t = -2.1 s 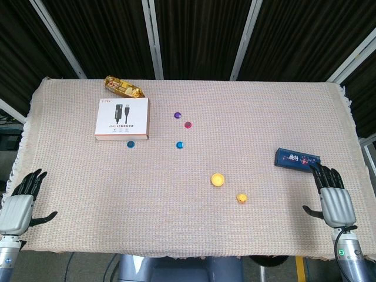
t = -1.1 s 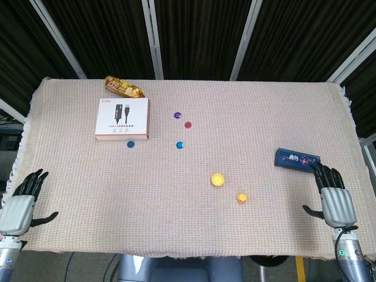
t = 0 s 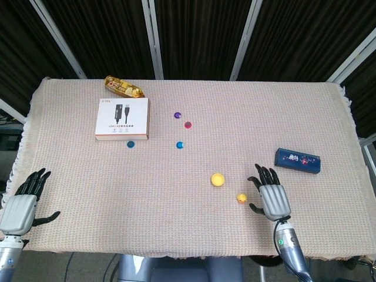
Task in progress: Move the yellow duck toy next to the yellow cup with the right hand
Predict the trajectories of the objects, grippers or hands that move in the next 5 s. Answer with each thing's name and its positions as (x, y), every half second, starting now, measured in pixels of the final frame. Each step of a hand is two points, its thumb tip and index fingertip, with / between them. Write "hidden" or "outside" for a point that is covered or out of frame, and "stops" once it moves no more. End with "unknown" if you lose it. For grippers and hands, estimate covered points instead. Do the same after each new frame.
yellow duck toy: (241, 199) (241, 199) (241, 199) (241, 199) (241, 199) (242, 198) (243, 198) (244, 197) (244, 196) (238, 192) (227, 184)
right robot hand: (250, 204)/(247, 179) (236, 207)/(234, 189) (230, 206)/(229, 191) (231, 203)/(230, 192) (236, 202)/(236, 192) (238, 202)/(238, 193) (239, 202)/(238, 190) (243, 202)/(240, 186) (244, 202)/(243, 191) (239, 198)/(237, 187) (227, 189)/(225, 178)

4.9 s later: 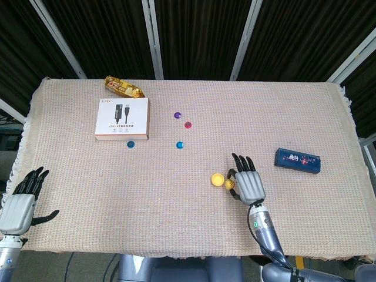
yellow duck toy: (230, 184) (217, 182) (215, 180) (217, 176) stops
right robot hand: (230, 189)/(229, 179) (217, 187)/(215, 176) (216, 184)/(213, 174) (219, 182)/(217, 171) (218, 183)/(215, 172) (218, 183)/(215, 172) (218, 182)/(215, 171) (220, 181)/(217, 169) (222, 180)/(217, 168) (238, 183)/(230, 152) (279, 196)/(275, 156)

